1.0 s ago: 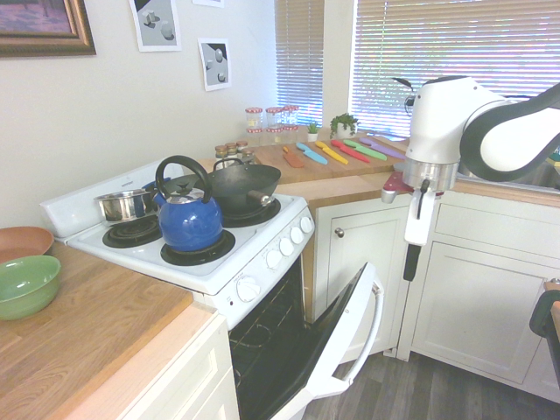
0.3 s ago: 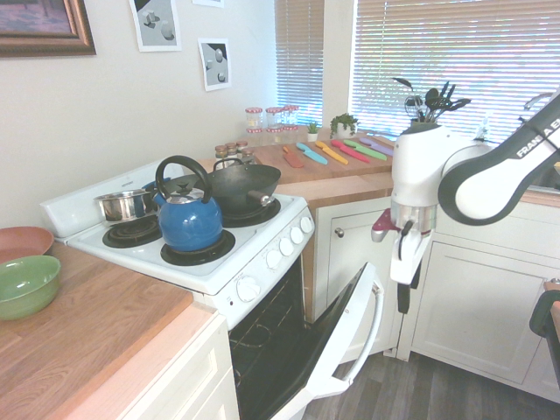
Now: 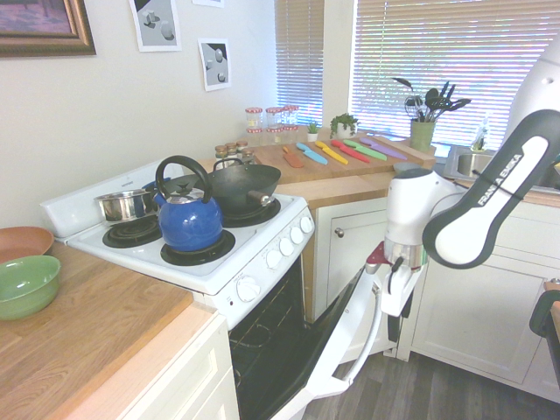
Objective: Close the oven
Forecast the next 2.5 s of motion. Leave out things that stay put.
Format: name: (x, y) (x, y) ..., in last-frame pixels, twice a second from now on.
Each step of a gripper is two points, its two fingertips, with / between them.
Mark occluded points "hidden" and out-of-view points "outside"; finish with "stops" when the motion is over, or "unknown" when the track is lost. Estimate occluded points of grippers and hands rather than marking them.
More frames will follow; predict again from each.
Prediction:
white oven door: (312, 356) (312, 356) (312, 356) (304, 358) (282, 356) (275, 346)
robot gripper: (393, 340)/(405, 317) (371, 351)/(382, 327) (354, 348)/(367, 326) (337, 354)/(350, 331) (297, 343)/(312, 321) (291, 308)/(307, 289)

